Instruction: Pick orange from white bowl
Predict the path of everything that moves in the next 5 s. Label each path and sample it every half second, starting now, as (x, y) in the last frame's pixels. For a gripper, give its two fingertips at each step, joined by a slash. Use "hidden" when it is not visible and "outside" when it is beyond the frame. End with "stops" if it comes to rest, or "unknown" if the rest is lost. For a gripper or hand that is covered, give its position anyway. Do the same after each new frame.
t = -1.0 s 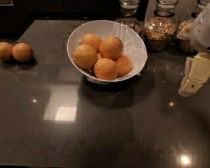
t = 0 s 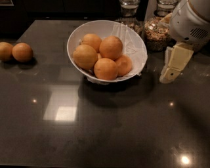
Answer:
robot gripper: (164, 81)/(158, 25) (151, 72)/(142, 14) (147, 69)/(136, 10) (145, 68)/(134, 10) (140, 66)/(131, 13) (136, 63)/(127, 16) (130, 56)/(123, 20) (123, 51)/(117, 24) (119, 53)/(111, 26) (118, 56)/(108, 30) (117, 60)/(106, 34)

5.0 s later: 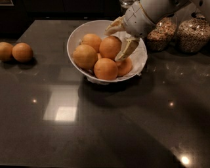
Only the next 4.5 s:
orange: (111, 48) (111, 48) (111, 48) (111, 48) (111, 48) (110, 48) (110, 48) (111, 47) (112, 45) (122, 42)
robot gripper: (117, 60)/(106, 34) (117, 58)/(106, 33) (116, 57)/(105, 34) (115, 58)/(104, 35) (113, 59)/(102, 38) (113, 59)/(101, 39) (112, 60)/(101, 40) (113, 59)/(101, 39) (114, 57)/(103, 35) (125, 55)/(112, 32)

